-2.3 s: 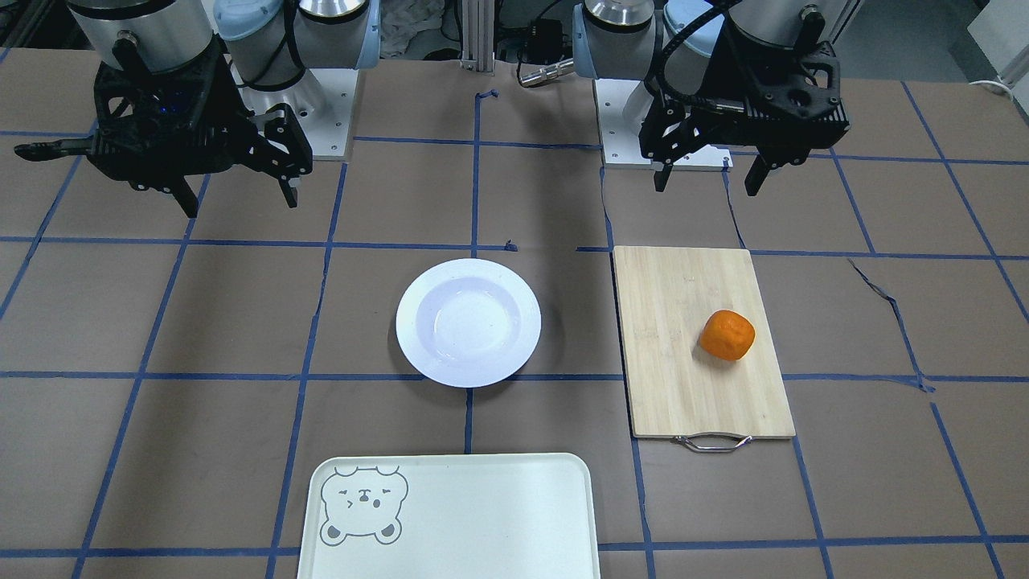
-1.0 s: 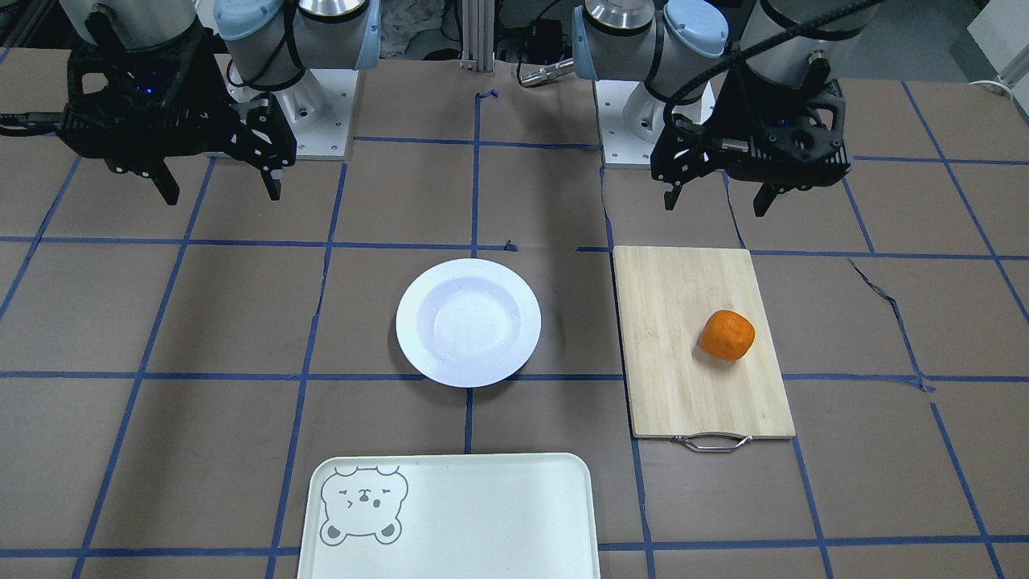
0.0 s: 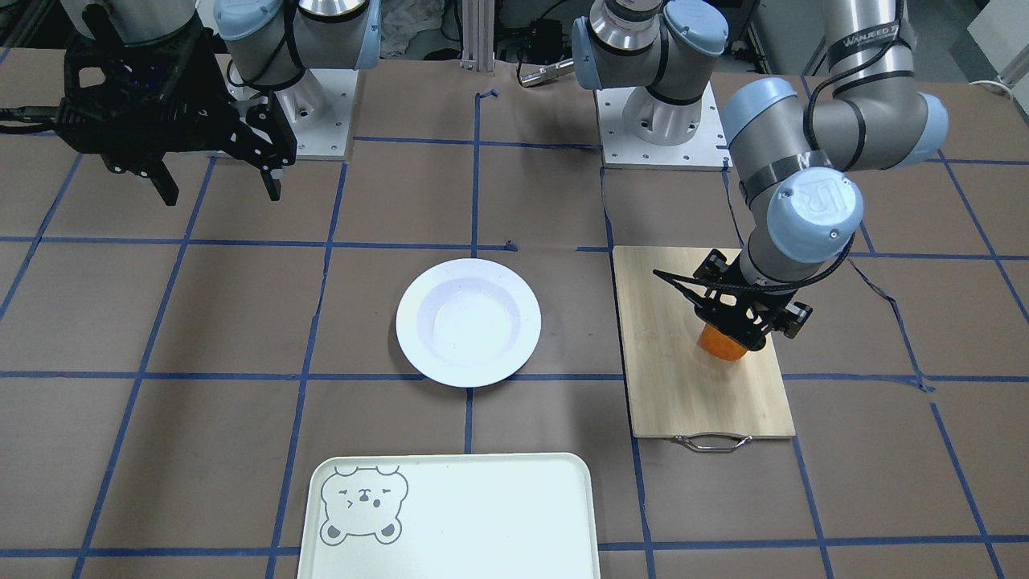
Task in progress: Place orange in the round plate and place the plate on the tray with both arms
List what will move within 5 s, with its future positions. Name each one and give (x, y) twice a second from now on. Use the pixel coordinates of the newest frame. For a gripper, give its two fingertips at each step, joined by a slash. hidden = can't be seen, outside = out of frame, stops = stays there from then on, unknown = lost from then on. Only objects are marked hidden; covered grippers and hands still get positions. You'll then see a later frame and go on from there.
orange: (727, 335) (709, 329) (691, 324) (654, 320) (561, 317) (473, 315) stops
robot's left gripper: (765, 326)/(712, 292) (753, 348)/(708, 315) (746, 347)/(707, 323) (673, 316)/(629, 304) (557, 301)/(511, 303) (496, 302)/(453, 307) (501, 305)/(444, 310) (540, 267)/(474, 270) (580, 172)/(507, 172) (644, 160)/(564, 159) (720, 176)/(638, 179)
robot's right gripper: (274, 197)/(180, 201) (279, 197)/(185, 201) (278, 197)/(184, 202) (278, 197)/(185, 201) (280, 197)/(187, 202) (278, 199)/(184, 203) (280, 198)/(186, 203) (279, 202)/(186, 207) (313, 247)/(230, 258) (380, 299)/(318, 311) (420, 312)/(371, 323)

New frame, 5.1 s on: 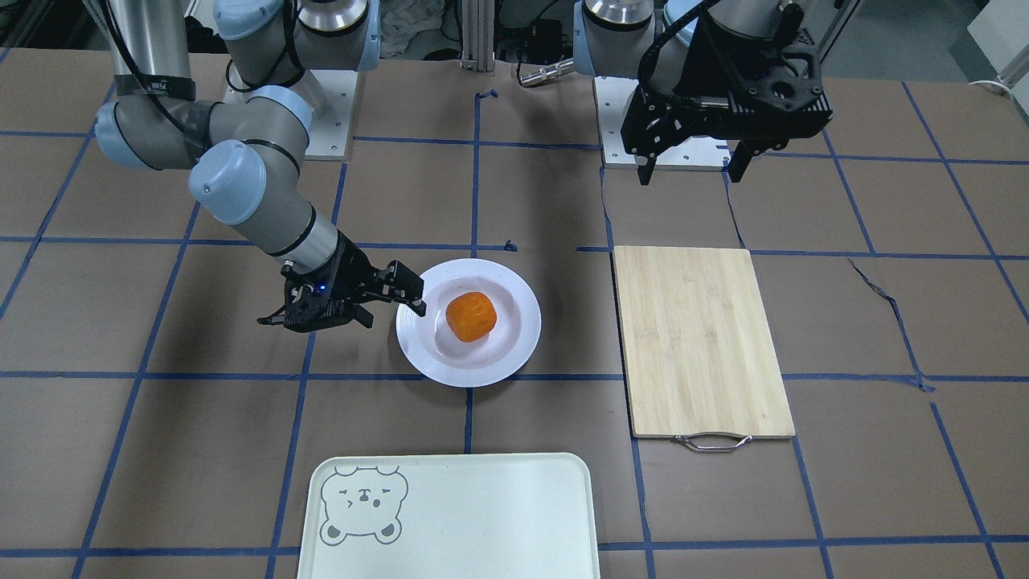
orange: (471, 317) (471, 317) (471, 317) (471, 317) (471, 325) (470, 336) (469, 359) (467, 425) (467, 479) (468, 530) (479, 529)
white round plate: (468, 322) (468, 322) (468, 322) (468, 322) (467, 330) (465, 342) (462, 366) (459, 436) (459, 481) (460, 521) (461, 527)
robot's left gripper: (728, 178)/(646, 181) (728, 185)/(647, 179) (737, 185)/(654, 177) (742, 181)/(658, 172) (745, 176)/(662, 167) (749, 178)/(667, 170) stops
robot's right gripper: (423, 313)/(375, 323) (434, 319)/(388, 326) (443, 317)/(400, 324) (441, 318)/(411, 323) (430, 322)/(421, 323) (428, 327)/(423, 328) (423, 349)/(420, 349) (414, 411)/(410, 410) (414, 511)/(409, 510) (416, 521)/(412, 520) (419, 520)/(415, 519)

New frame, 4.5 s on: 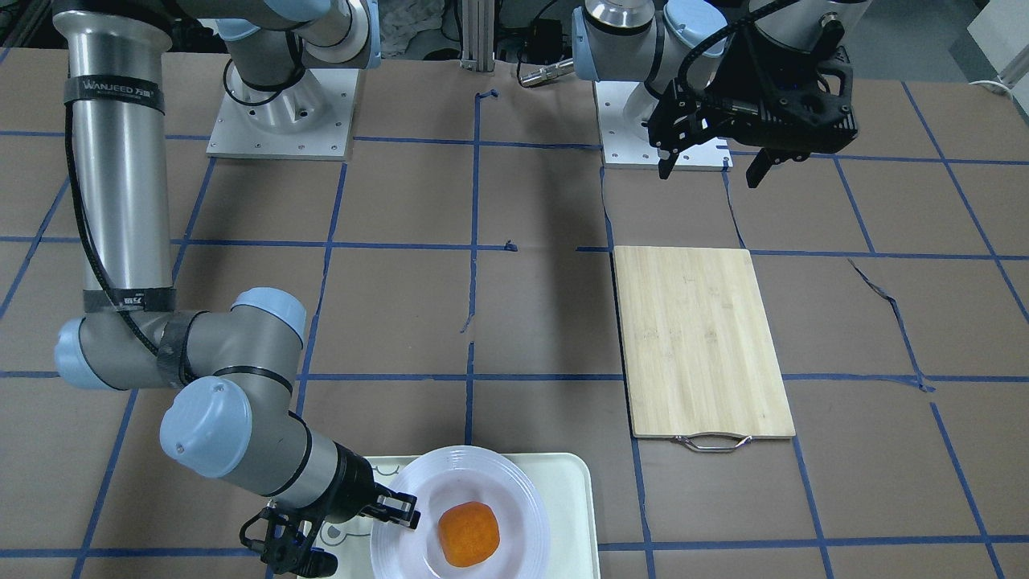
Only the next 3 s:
orange: (468, 534) (480, 529) (489, 524) (472, 514) (462, 508) stops
robot's right gripper: (416, 521)/(413, 520) (419, 520)/(415, 519) (397, 538)/(368, 533) (351, 504)/(281, 500) (303, 328)/(219, 327) (287, 173)/(194, 182) (275, 176)/(182, 186)

